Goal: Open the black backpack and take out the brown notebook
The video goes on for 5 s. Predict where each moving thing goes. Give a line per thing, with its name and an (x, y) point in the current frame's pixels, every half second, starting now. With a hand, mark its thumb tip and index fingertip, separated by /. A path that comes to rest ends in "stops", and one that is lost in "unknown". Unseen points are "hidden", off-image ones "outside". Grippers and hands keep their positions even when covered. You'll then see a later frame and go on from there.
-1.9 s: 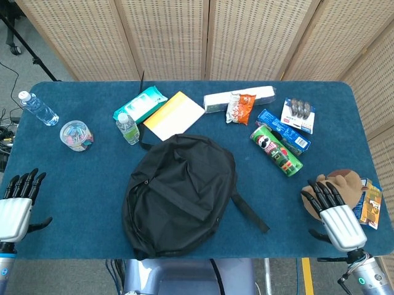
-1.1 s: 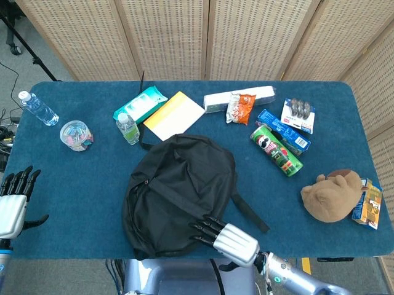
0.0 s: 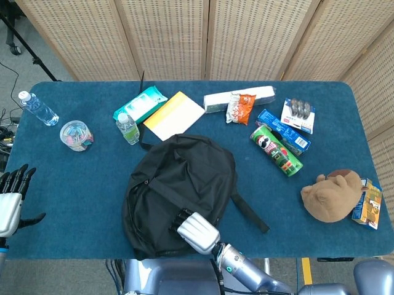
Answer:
brown spiral notebook: hidden hidden (197, 202) (197, 201) (197, 200) (197, 199) (197, 199) (198, 198) (199, 197) (199, 195) (201, 193)
left robot hand: (46, 214)/(36, 168) (46, 214)/(36, 168) (47, 214)/(38, 169) (63, 216)/(59, 172) (95, 219)/(101, 177) (144, 227)/(159, 192) (171, 233)/(189, 201) (180, 231)/(200, 201) (188, 224)/(208, 198) (194, 219)/(211, 195) (196, 211)/(207, 190)
right robot hand: (179, 242)/(171, 229) (183, 229)/(180, 216) (192, 209)/(190, 189) (202, 192)/(203, 172) (209, 180)/(212, 159) (213, 176)/(215, 156) (216, 175)/(218, 154) (217, 173)/(219, 153) (219, 172)/(221, 151) (223, 170)/(225, 148) (225, 169)/(228, 148)

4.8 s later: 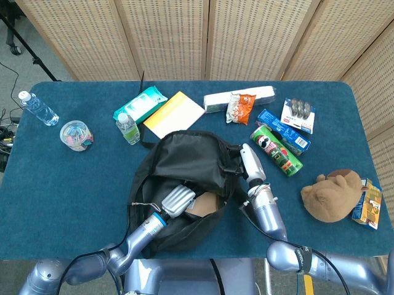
black backpack: (185, 191) (186, 189) (188, 186) (190, 185) (191, 184) (191, 184) (190, 186) stops
brown spiral notebook: (200, 194) (201, 191) (203, 187) (204, 185) (203, 183) (195, 181) (190, 190) (162, 174) (105, 157) (84, 175) (79, 185)
left robot hand: (195, 213)/(207, 191) (196, 208)/(207, 187) (198, 203)/(208, 184) (199, 200)/(211, 187) (193, 198)/(203, 186) (180, 200)/(191, 185) (167, 202)/(175, 177) (137, 174)/(144, 160) (84, 159)/(92, 151) (73, 175)/(75, 157) (71, 189)/(62, 142)
right robot hand: (224, 170)/(227, 148) (226, 169)/(229, 147) (228, 167)/(231, 146) (230, 166)/(233, 144) (234, 164)/(236, 143) (234, 163)/(237, 143) (234, 165)/(237, 145) (235, 168)/(238, 147) (233, 172)/(237, 152) (232, 183)/(234, 161) (235, 195)/(231, 166)

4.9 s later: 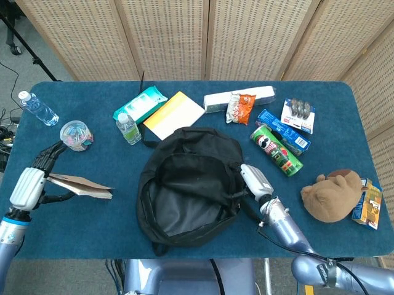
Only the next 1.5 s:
brown spiral notebook: (79, 186) (78, 190) (76, 219) (76, 219)
left robot hand: (74, 193)/(67, 146) (62, 176)/(44, 130) (53, 183)/(31, 137) (47, 202)/(29, 157)
right robot hand: (233, 196)/(230, 167) (253, 193)/(243, 163) (307, 199)/(292, 169) (329, 206)/(323, 175)

